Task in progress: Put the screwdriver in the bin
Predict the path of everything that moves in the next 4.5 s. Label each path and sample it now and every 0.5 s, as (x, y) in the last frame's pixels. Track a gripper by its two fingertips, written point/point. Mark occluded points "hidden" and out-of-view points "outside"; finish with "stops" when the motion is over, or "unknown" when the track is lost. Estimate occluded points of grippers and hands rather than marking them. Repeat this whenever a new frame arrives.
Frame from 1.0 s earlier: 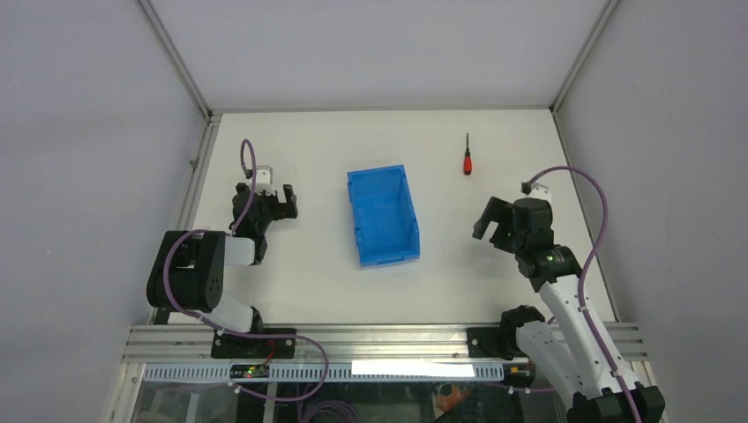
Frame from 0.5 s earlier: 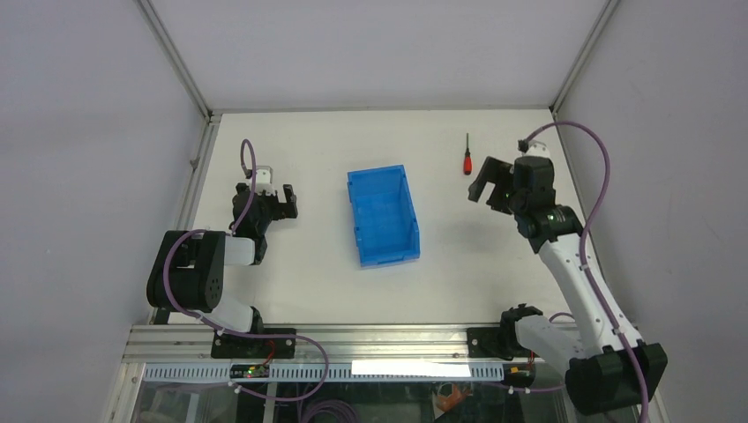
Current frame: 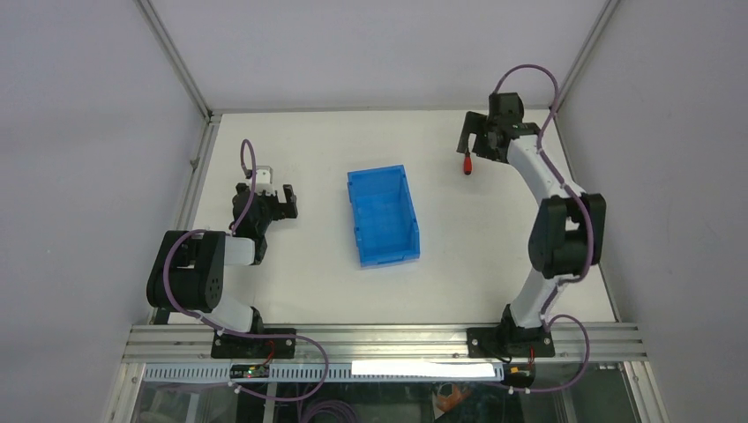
red-handled screwdriver: (467, 155) (467, 155) (463, 146) (457, 128) hidden (383, 217) (382, 223) stops
robot's right gripper: (461, 150)/(492, 157) (455, 163)/(475, 166) (472, 164)/(475, 164) (460, 135)/(465, 135) (390, 168)/(396, 167) (381, 218)/(386, 216) (380, 234)/(389, 232) (369, 204)/(394, 198) (456, 161)/(493, 165) unknown

